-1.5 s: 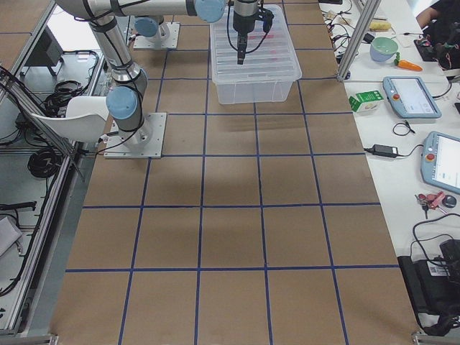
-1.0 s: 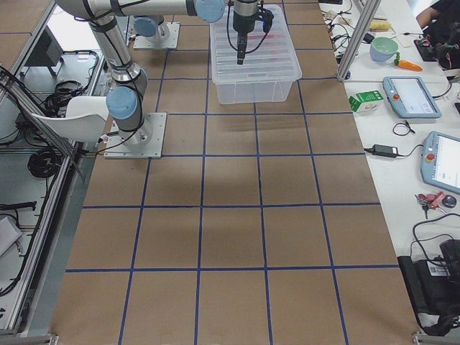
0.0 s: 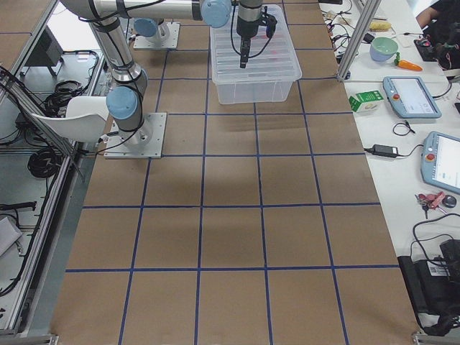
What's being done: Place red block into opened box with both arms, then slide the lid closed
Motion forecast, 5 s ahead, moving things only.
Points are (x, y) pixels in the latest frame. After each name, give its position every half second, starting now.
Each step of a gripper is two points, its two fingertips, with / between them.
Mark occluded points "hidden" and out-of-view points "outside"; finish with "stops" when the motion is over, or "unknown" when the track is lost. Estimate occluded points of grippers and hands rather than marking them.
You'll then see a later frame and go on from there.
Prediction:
translucent plastic box lid: (253, 42) (253, 42) (253, 42) (253, 42) (253, 42) (253, 44) (254, 48) (255, 53) (257, 57) (257, 61) (257, 64)
robot's right gripper: (244, 53)/(243, 68) (255, 64)/(255, 79) (265, 73)/(265, 87) (266, 77)/(266, 91) (265, 79)/(267, 94) (266, 82)/(269, 97) (269, 87)/(270, 102) (271, 93)/(272, 108) (272, 98)/(273, 114) (273, 103)/(273, 119) (273, 107)/(274, 123)

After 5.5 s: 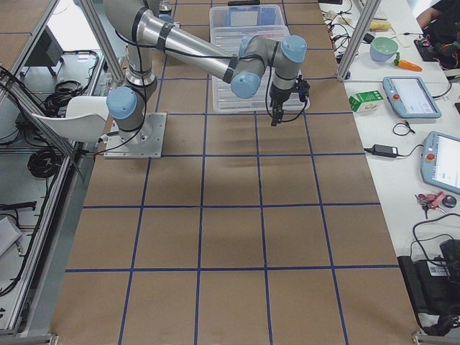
robot's left gripper: outside (256, 3)/(245, 5) (255, 10)/(244, 11) (257, 12)/(246, 13) (259, 14)/(249, 17) (258, 16)/(253, 18) (259, 6)/(255, 7) outside outside (242, 12)/(241, 15) (246, 22)/(246, 25)
robot's right gripper: (272, 108)/(274, 125) (272, 104)/(273, 121) (269, 99)/(270, 116) (257, 83)/(258, 100) (251, 75)/(252, 92) (250, 77)/(250, 93) (248, 76)/(248, 93) (246, 69)/(245, 85) stops

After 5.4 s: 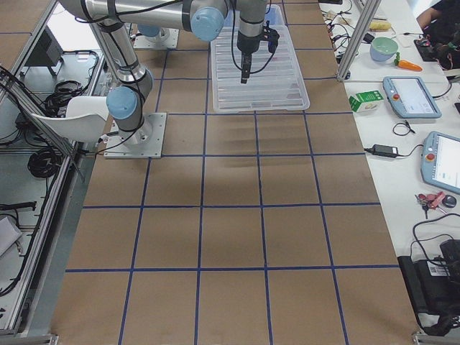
translucent plastic box lid: (257, 68) (257, 68) (257, 68) (257, 68) (257, 68) (257, 68) (257, 68) (257, 66) (257, 63) (256, 56) (254, 49)
robot's left gripper: (246, 28)/(246, 31) (245, 31)/(245, 34) (250, 19)/(251, 27) outside outside outside outside outside outside outside outside
robot's right gripper: (244, 67)/(244, 83) (244, 68)/(244, 84) (244, 68)/(244, 84) (246, 75)/(246, 91) (255, 91)/(256, 107) (260, 109)/(263, 125) (258, 116)/(262, 133) (256, 115)/(259, 132) (256, 110)/(258, 127) (256, 100)/(257, 116) (255, 90)/(256, 106)

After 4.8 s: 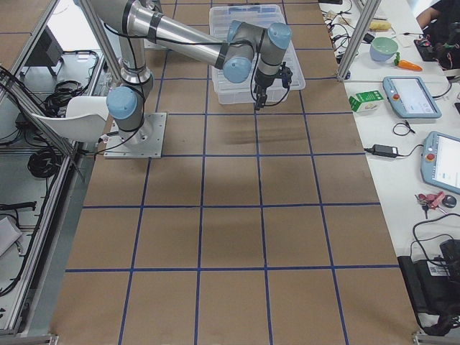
robot's right gripper: (256, 93)/(257, 109) (255, 86)/(255, 101) (254, 83)/(255, 98) (255, 82)/(255, 97) (256, 71)/(257, 86) (247, 54)/(247, 70) (243, 52)/(242, 68) stops

